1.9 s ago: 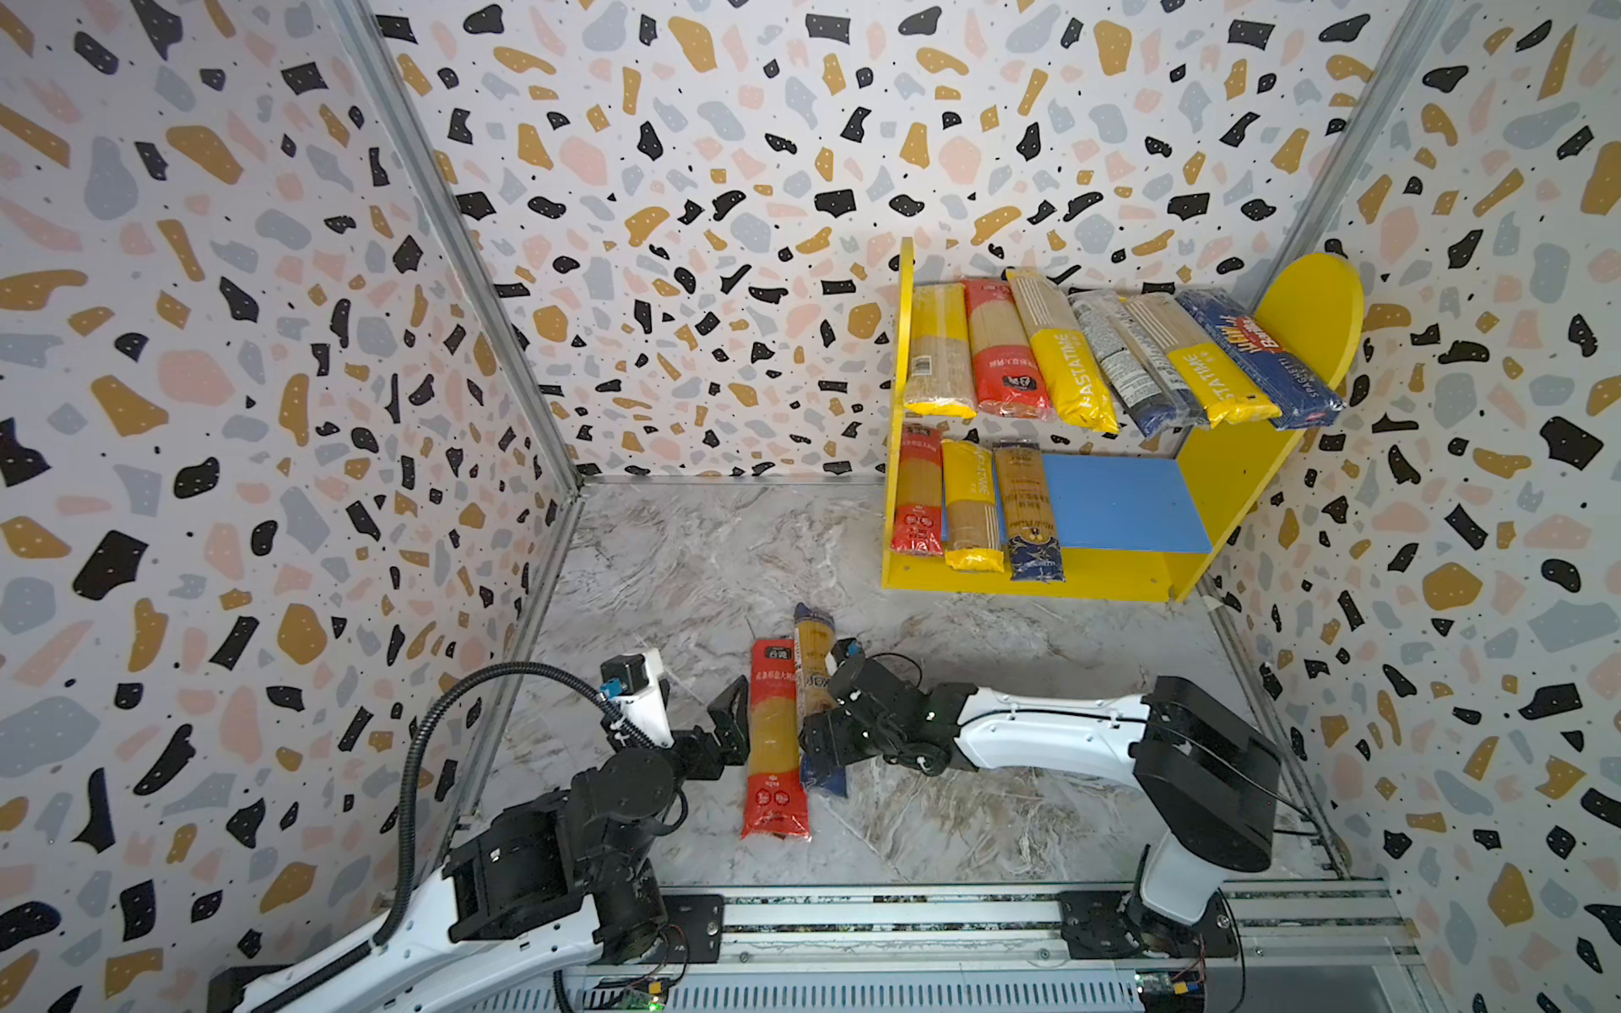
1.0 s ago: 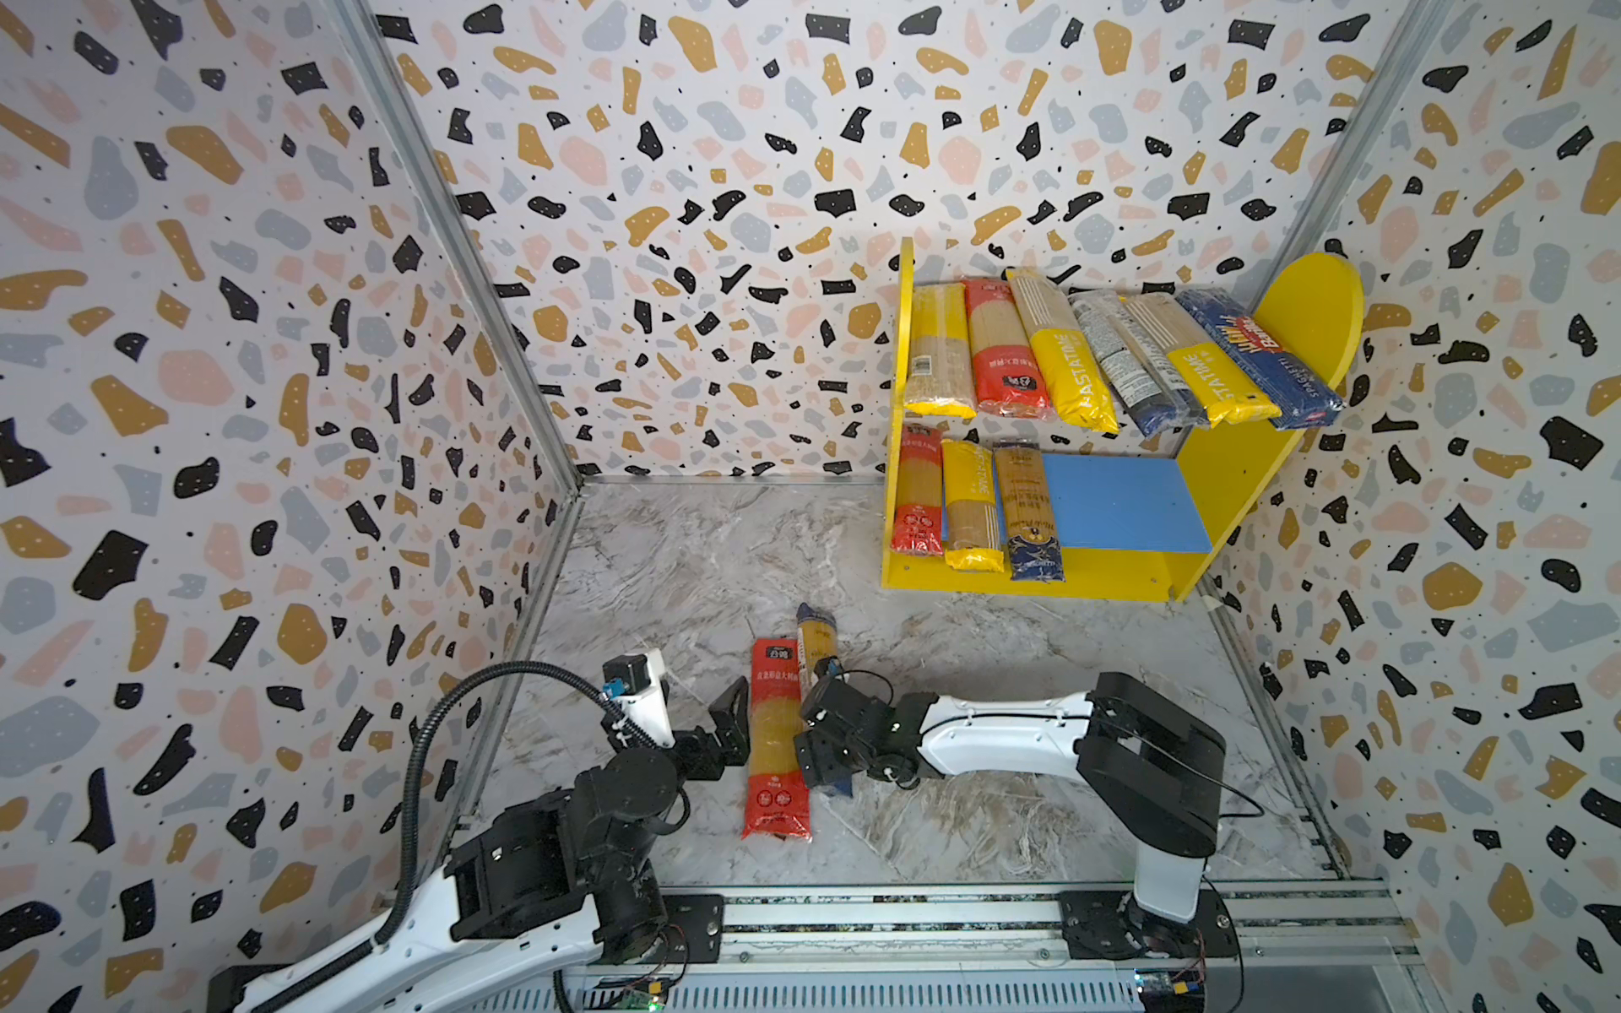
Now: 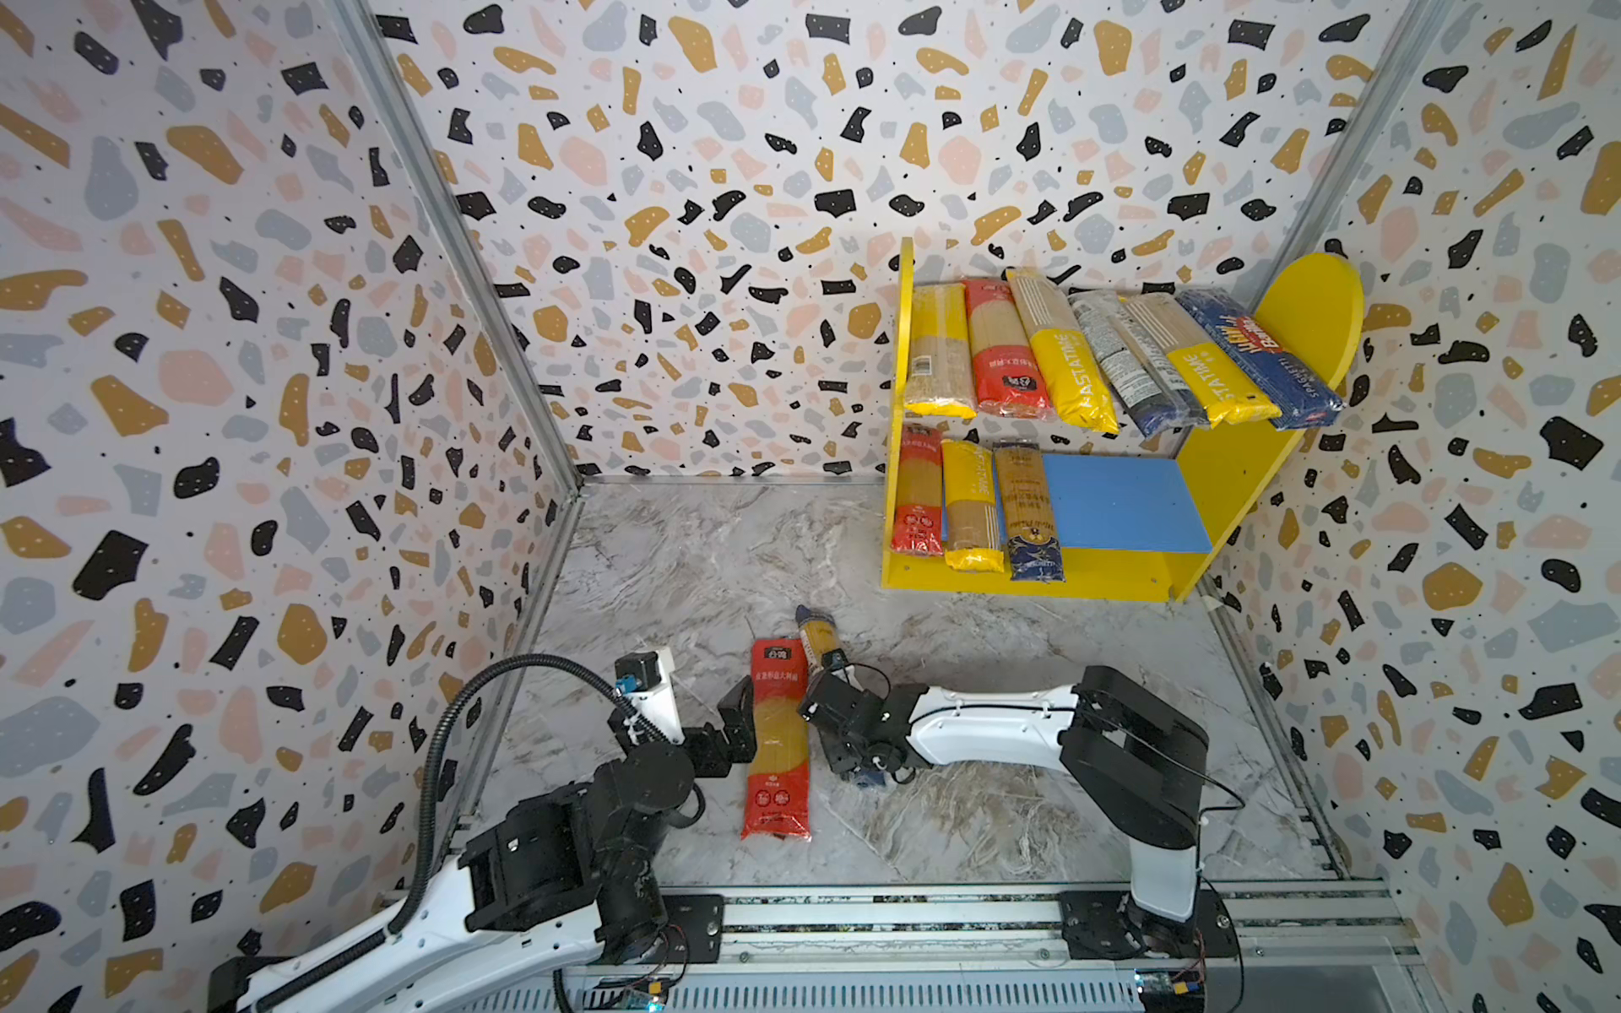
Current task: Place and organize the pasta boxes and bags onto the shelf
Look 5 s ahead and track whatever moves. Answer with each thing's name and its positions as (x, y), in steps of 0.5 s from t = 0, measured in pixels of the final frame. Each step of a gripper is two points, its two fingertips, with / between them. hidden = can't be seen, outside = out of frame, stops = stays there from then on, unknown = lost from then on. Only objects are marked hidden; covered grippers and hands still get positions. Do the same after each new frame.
blue-ended clear spaghetti bag: (838, 694) (868, 717) (913, 726) (972, 689) (1044, 639) (1089, 583) (1095, 534) (1085, 496) (1079, 491) stops
robot's left gripper: (676, 685)/(752, 682) (679, 684)/(755, 682) (691, 680)/(768, 678) (711, 660)/(789, 662) (737, 641)/(817, 648) (727, 634)/(808, 641) (707, 637)/(788, 641) (709, 634)/(793, 640) (714, 629)/(798, 637) (705, 630)/(789, 635) (701, 634)/(785, 637)
robot's right gripper: (835, 741)/(860, 731) (872, 767)/(890, 760) (916, 789)/(933, 783) (973, 758)/(989, 754) (1037, 683)/(1057, 684) (1088, 621)/(1109, 625) (1084, 560)/(1104, 564) (1069, 523)/(1088, 526) (1069, 521)/(1088, 523) (1075, 498)/(1108, 501) (1063, 520)/(1112, 526)

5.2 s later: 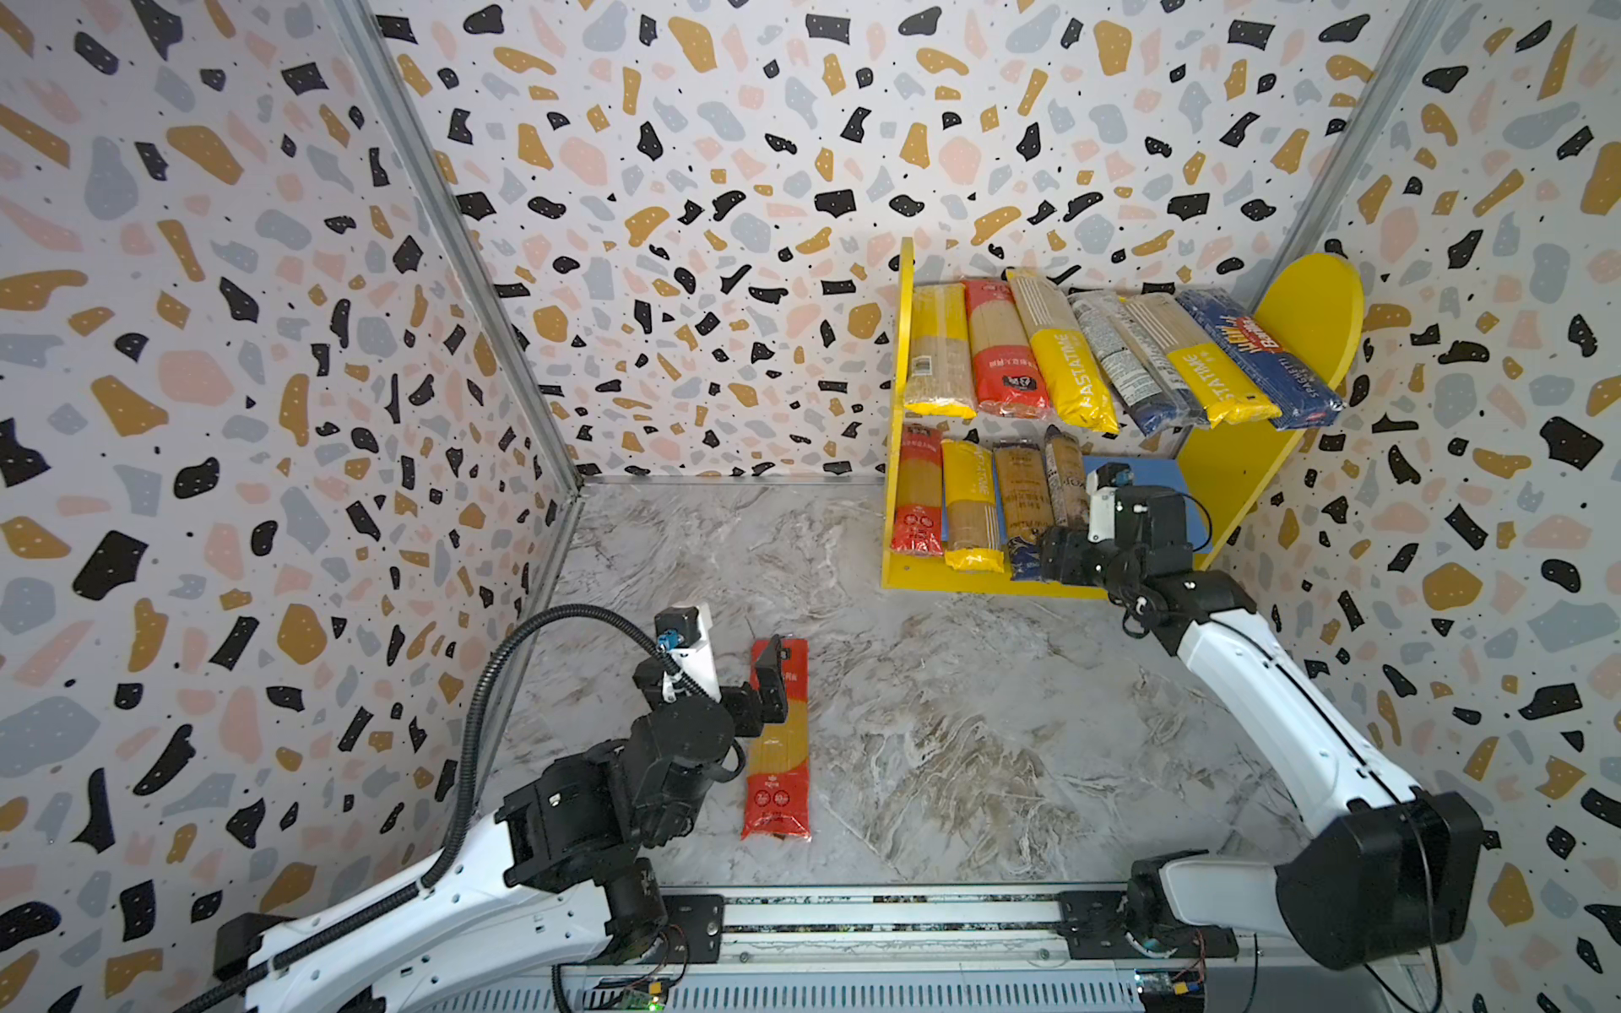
red spaghetti bag: (778, 734) (778, 734) (778, 734) (778, 734) (779, 734) (783, 734) (806, 727) (840, 727) (919, 701) (1002, 650) (1058, 596)
robot's left gripper: (696, 640)/(778, 641) (694, 669)/(774, 665) (670, 678)/(751, 668) (627, 672)/(710, 660) (628, 665)/(711, 665) (635, 664)/(716, 669) (625, 664)/(706, 668) (645, 657)/(729, 662) (697, 645)/(779, 653) (761, 635)/(839, 650) (790, 632)/(867, 654)
robot's right gripper: (1040, 539)/(1094, 544) (969, 638)/(1030, 630) (862, 773)/(921, 746) (758, 783)/(820, 756) (738, 787)/(801, 762) (758, 785)/(822, 760) (798, 761)/(815, 755) (851, 774)/(865, 770) (913, 757)/(925, 753) (1004, 705)/(1019, 705) (1050, 630)/(1066, 633)

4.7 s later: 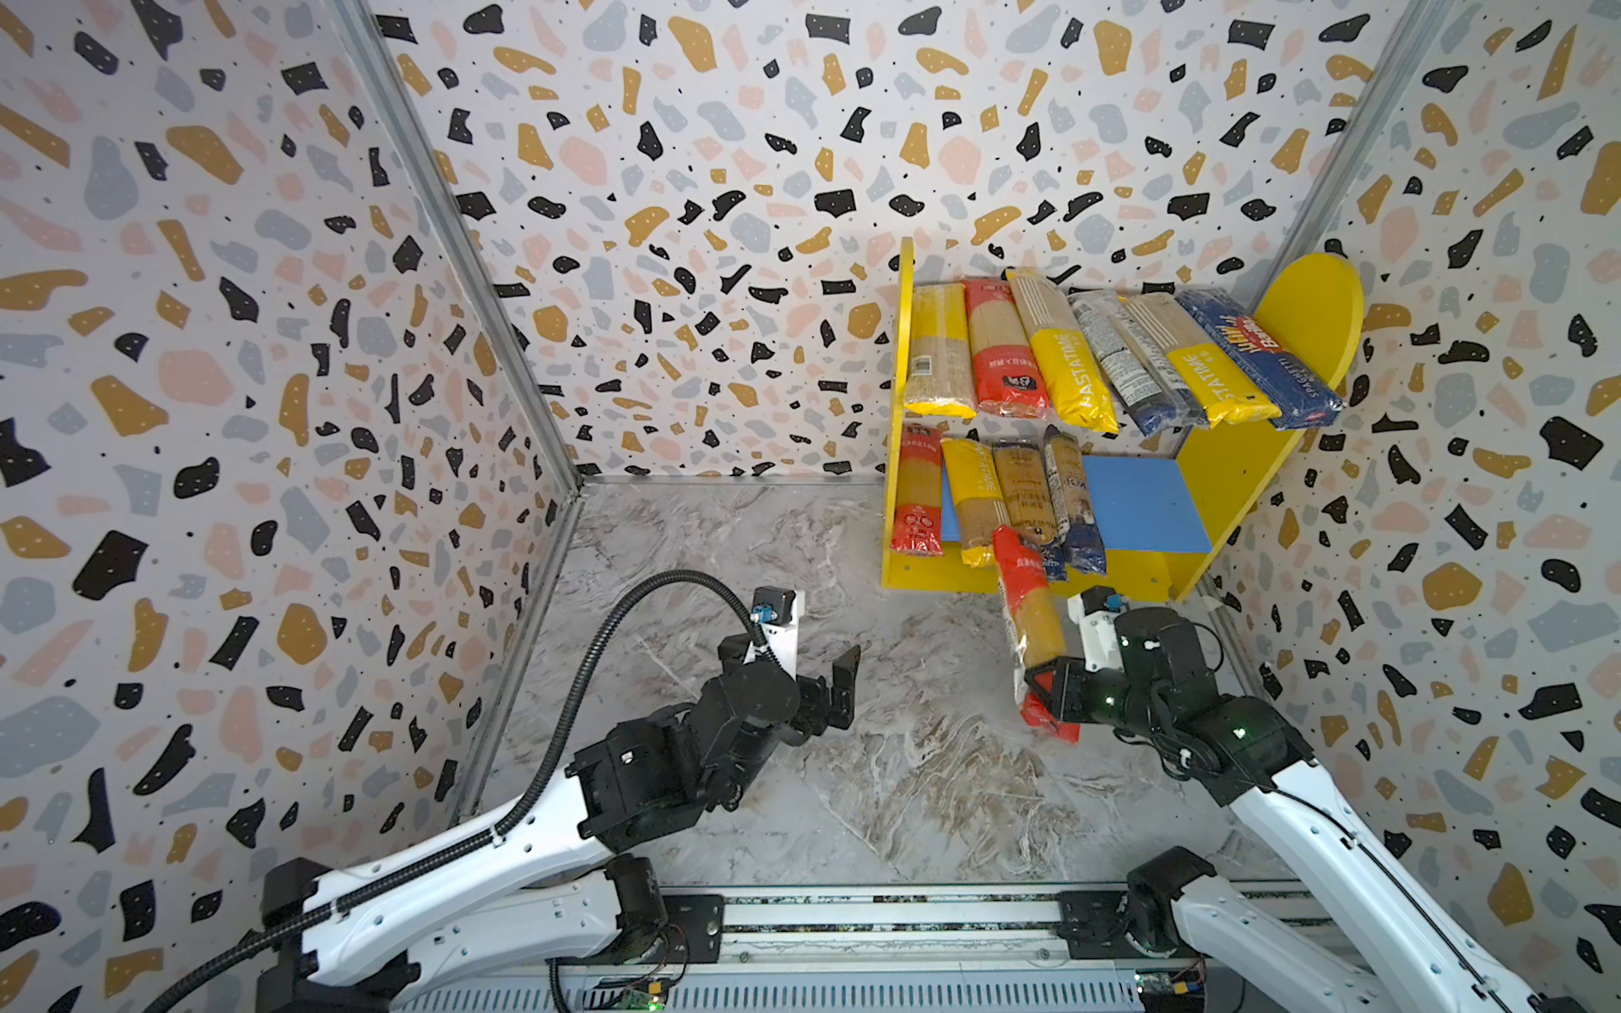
red spaghetti bag: (1033, 631) (1074, 572) (1121, 551) (1143, 527) (1146, 508) stops
robot's left gripper: (779, 633)/(857, 652) (792, 628)/(869, 652) (798, 627)/(875, 654) (801, 619)/(877, 647) (797, 601)/(874, 625) (797, 599)/(873, 623) (788, 596)/(866, 619) (763, 624)/(840, 642) (744, 637)/(819, 650) (741, 637)/(818, 648) (724, 644)/(801, 649)
robot's right gripper: (1028, 674)/(1043, 675) (1063, 616)/(1079, 618) (1113, 592)/(1131, 596) (1132, 567)/(1149, 571) (1131, 532)/(1148, 535) (1140, 522)/(1164, 526) (1138, 508)/(1188, 520) (1123, 559)/(1177, 574) (1108, 554)/(1150, 567) (1068, 519)/(1111, 529) (1035, 555)/(1086, 560)

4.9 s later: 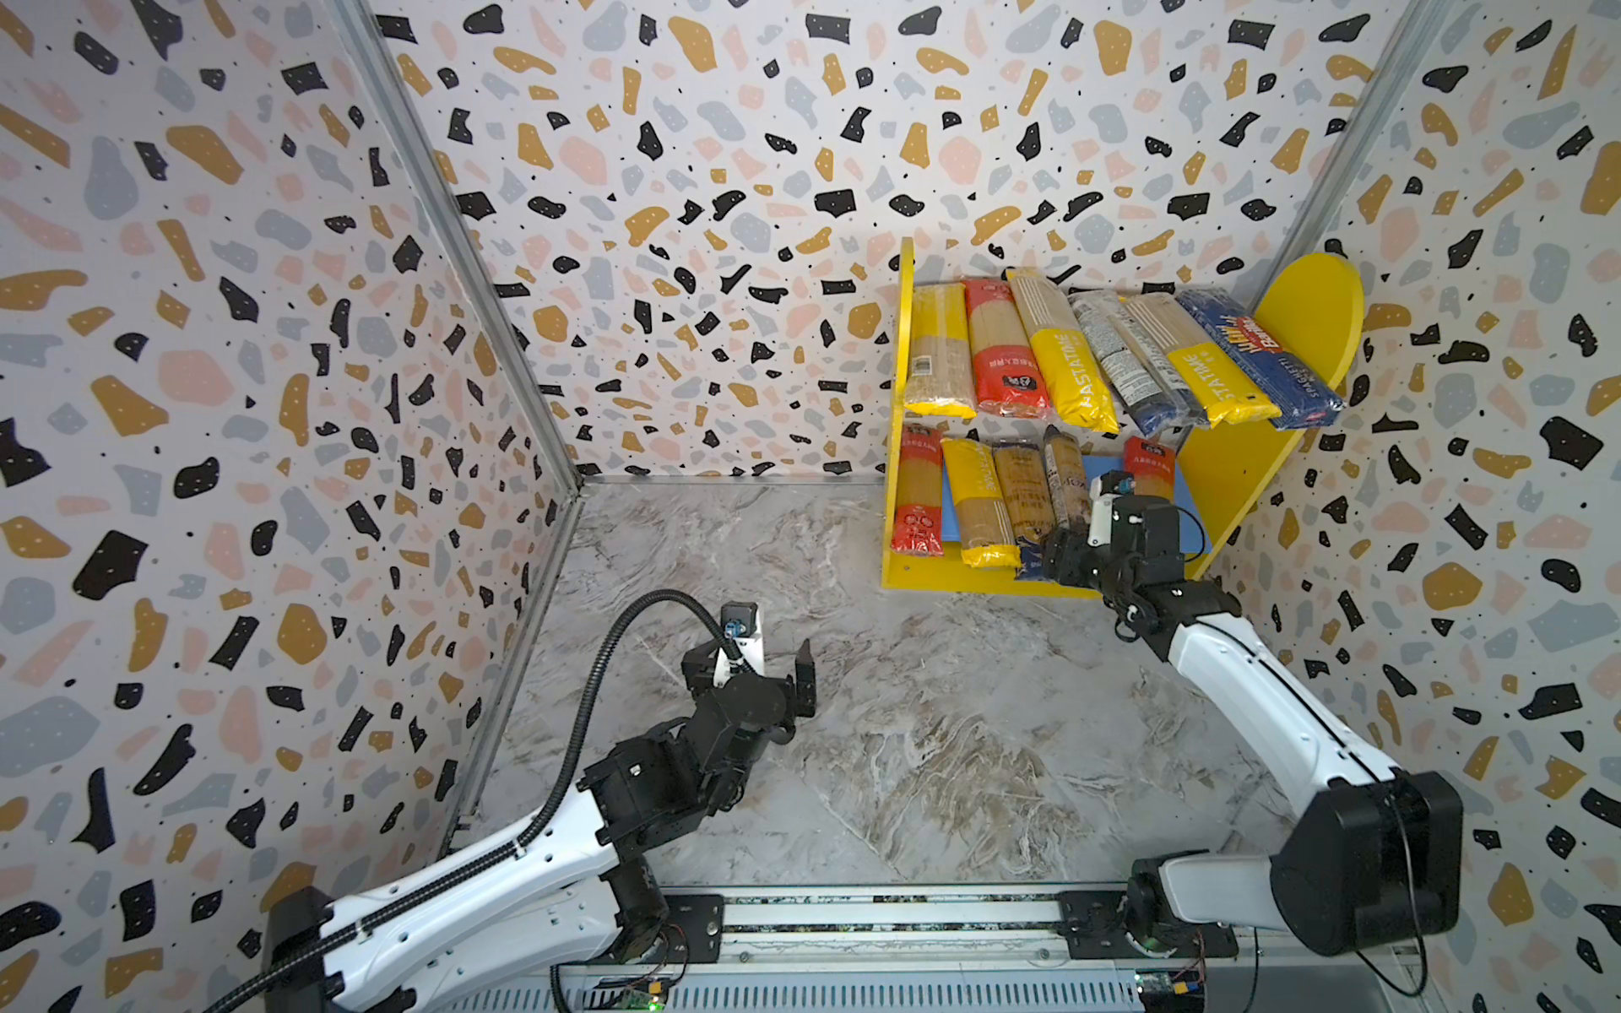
robot's left gripper: (727, 638)/(805, 644) (719, 640)/(793, 644) (607, 658)/(679, 635) (601, 665)/(671, 643) (597, 655)/(666, 633) (598, 653)/(666, 631) (598, 652)/(666, 631) (614, 644)/(682, 630) stops
robot's right gripper: (1042, 540)/(1092, 546) (1020, 627)/(1084, 630) (1023, 642)/(1088, 638) (1061, 620)/(1129, 624) (1074, 621)/(1142, 625) (1057, 619)/(1120, 617) (1053, 622)/(1116, 619) (1042, 627)/(1101, 615) stops

